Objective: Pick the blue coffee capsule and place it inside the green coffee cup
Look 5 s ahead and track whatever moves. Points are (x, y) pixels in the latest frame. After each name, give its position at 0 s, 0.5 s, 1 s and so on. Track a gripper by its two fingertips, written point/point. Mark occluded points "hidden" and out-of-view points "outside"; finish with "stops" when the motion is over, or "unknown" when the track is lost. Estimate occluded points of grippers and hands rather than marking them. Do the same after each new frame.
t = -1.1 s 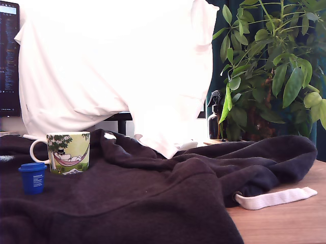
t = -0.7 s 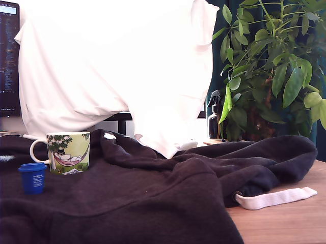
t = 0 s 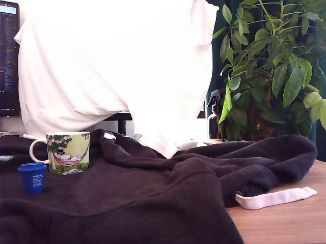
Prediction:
blue coffee capsule: (33, 178) (33, 178) (33, 178) (33, 178) (38, 168) (44, 157) (50, 146) (67, 116) (59, 112) (59, 120) hidden
gripper: outside outside outside/(15, 119) outside/(30, 151) (27, 186)/(54, 183) (42, 188)/(53, 187) (56, 157)/(65, 155) (74, 124)/(83, 122) (63, 120)/(73, 118) (63, 130)/(73, 128) (57, 131)/(82, 126)

